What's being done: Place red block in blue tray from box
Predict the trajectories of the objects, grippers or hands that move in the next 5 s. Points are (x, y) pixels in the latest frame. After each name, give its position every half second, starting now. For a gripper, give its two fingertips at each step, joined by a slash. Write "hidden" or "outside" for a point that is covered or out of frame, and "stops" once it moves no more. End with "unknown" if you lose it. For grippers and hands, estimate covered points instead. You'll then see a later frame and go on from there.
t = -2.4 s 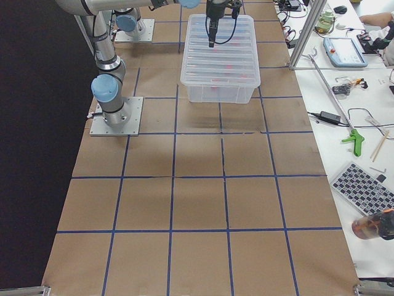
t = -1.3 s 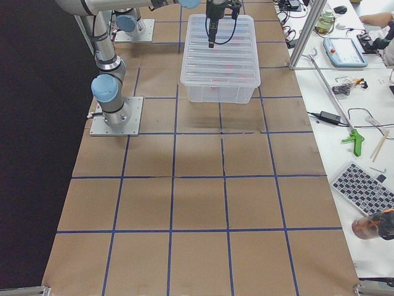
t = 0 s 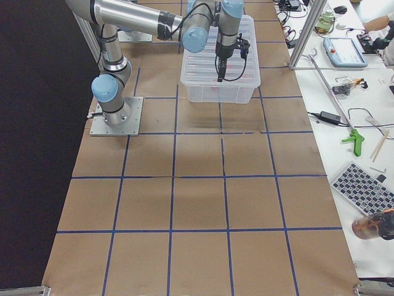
clear plastic box lid: (220, 49) (220, 49) (220, 49) (220, 51) (220, 55) (220, 60) (220, 65) (220, 70) (220, 74) stops
robot's left gripper: outside outside outside outside outside outside outside outside outside/(209, 1) (215, 5)/(206, 11) (221, 18)/(208, 21)
robot's right gripper: (220, 68)/(219, 81) (216, 82)/(216, 95) (214, 84)/(213, 97) (213, 85)/(214, 99) (213, 91)/(214, 105) (213, 97)/(214, 111) (212, 102)/(213, 117) (212, 108)/(213, 123) (211, 114)/(212, 129) (210, 117)/(211, 132) (214, 111)/(214, 127)

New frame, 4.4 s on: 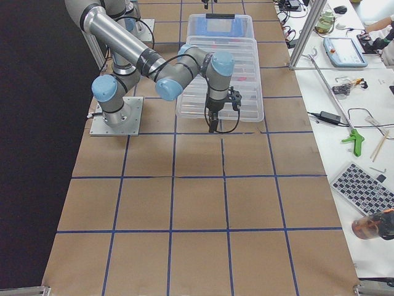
robot's left gripper: (215, 2)/(207, 8) (219, 15)/(208, 19) (223, 28)/(209, 30) (222, 42)/(209, 42) (219, 47)/(207, 47) (217, 48)/(210, 48) (221, 42)/(216, 42) (225, 24)/(220, 24) (227, 5)/(222, 6) (225, 3)/(220, 3) (223, 12)/(218, 12)
robot's right gripper: (210, 116)/(211, 132) (212, 114)/(212, 130) (218, 97)/(218, 112) (221, 69)/(219, 82) (218, 51)/(216, 63) (214, 37)/(212, 48) (211, 35)/(210, 46) (210, 33)/(210, 45) (212, 35)/(211, 47) (218, 55)/(216, 68) (218, 88)/(216, 105)

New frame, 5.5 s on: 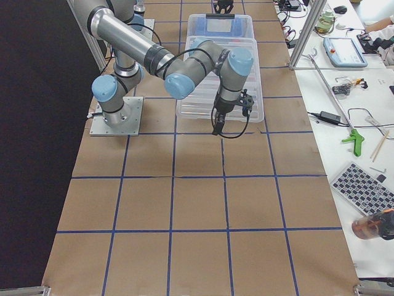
clear plastic box lid: (220, 77) (220, 77) (220, 77) (220, 76) (220, 76) (221, 73) (221, 70) (221, 67) (221, 64) (220, 61) (220, 59)
robot's left gripper: (223, 19)/(219, 19) (225, 20)/(218, 20) (226, 11)/(215, 11) outside outside outside outside outside outside stops
robot's right gripper: (217, 120)/(214, 136) (213, 125)/(210, 141) (210, 124)/(206, 139) (208, 122)/(204, 137) (208, 120)/(204, 136) (209, 117)/(205, 132) (209, 113)/(206, 128) (209, 108)/(207, 123) (208, 104)/(206, 119) (208, 100)/(206, 115) (207, 98)/(206, 113)

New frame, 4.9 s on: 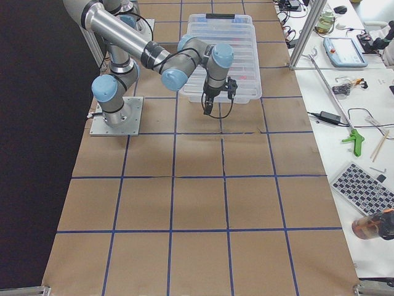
clear plastic box lid: (220, 59) (220, 57) (221, 55) (221, 52) (221, 50) stops
robot's right gripper: (207, 98)/(206, 114) (208, 96)/(206, 111) (208, 92)/(207, 107) (208, 89)/(207, 104) (208, 86)/(207, 101) (208, 84)/(207, 99) (212, 76)/(211, 91) (215, 51)/(213, 65) (213, 36)/(210, 48) (210, 33)/(207, 44) (211, 32)/(208, 44)

